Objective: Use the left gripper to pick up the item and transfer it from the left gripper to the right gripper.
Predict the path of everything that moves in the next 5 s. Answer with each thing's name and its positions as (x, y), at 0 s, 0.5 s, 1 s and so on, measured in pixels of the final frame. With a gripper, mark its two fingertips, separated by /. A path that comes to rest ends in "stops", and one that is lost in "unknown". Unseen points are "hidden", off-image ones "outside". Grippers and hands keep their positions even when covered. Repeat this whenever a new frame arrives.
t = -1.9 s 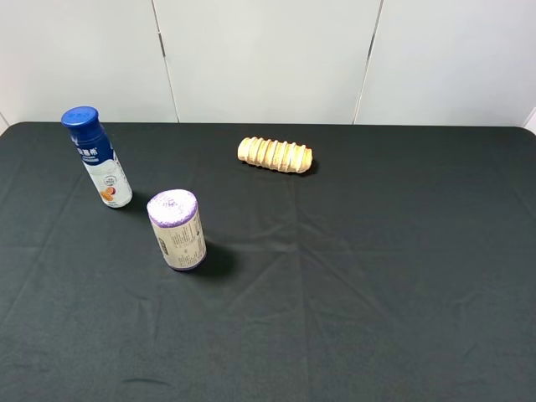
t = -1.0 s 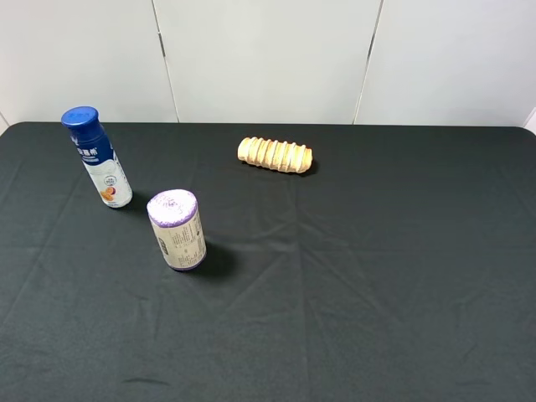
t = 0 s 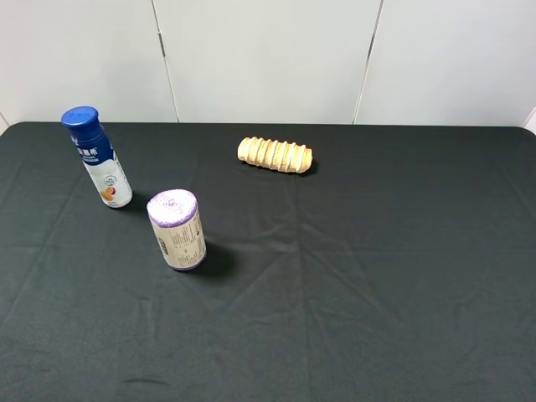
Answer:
blue and white yogurt bottle: (98, 157) (98, 157) (98, 157) (98, 157) (98, 157) (98, 157) (95, 141) (78, 64) (178, 51) (297, 115) (350, 123)
left gripper: outside outside (5, 90)/(44, 95) (26, 127)/(102, 134) (58, 147)/(119, 153) (75, 147)/(110, 150) (71, 130)/(107, 131) (48, 51)/(91, 47) (147, 42)/(186, 28) (263, 103)/(305, 89) (311, 111)/(355, 90)

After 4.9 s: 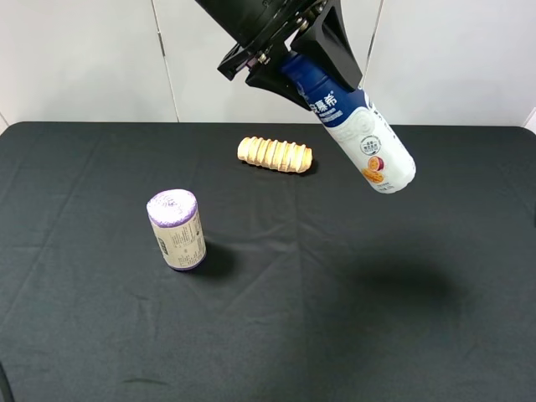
left gripper: (311, 111)/(355, 90) (310, 111)/(354, 90) (310, 111)/(354, 90) (310, 111)/(354, 90) (311, 111)/(355, 89) (311, 106)/(362, 81) (303, 105)/(378, 68) (266, 57)/(346, 19) outside outside outside
right gripper: outside (427, 201)/(490, 145) (389, 191)/(447, 138) (351, 180)/(404, 130) (337, 170)/(378, 131) (344, 165)/(374, 137) stops

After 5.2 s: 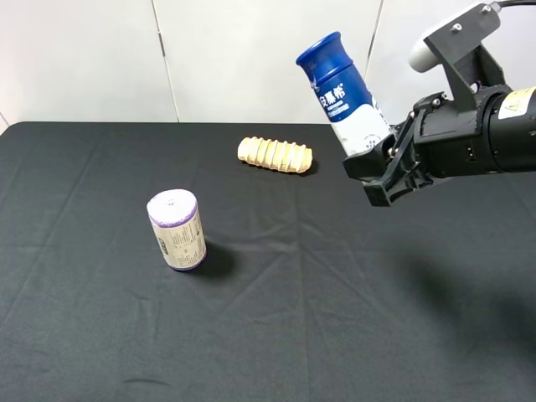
blue and white yogurt bottle: (353, 116) (355, 128) (361, 158) (369, 184) (355, 187) (366, 195) (363, 204) (359, 214) stops
right gripper: (344, 168)/(374, 140) (345, 177)/(376, 150) (350, 203)/(383, 176) (356, 220)/(390, 194) (348, 222)/(381, 201) (360, 225)/(391, 209) (355, 233)/(389, 216) (347, 237)/(396, 218) (345, 230)/(401, 211) (377, 206)/(438, 184) (429, 236)/(486, 204)

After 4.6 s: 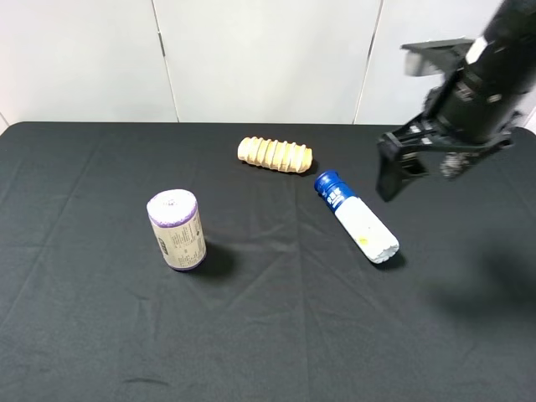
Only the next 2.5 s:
right gripper: (385, 200)/(447, 178) (440, 245)/(495, 211) (487, 282)/(534, 239) outside outside outside

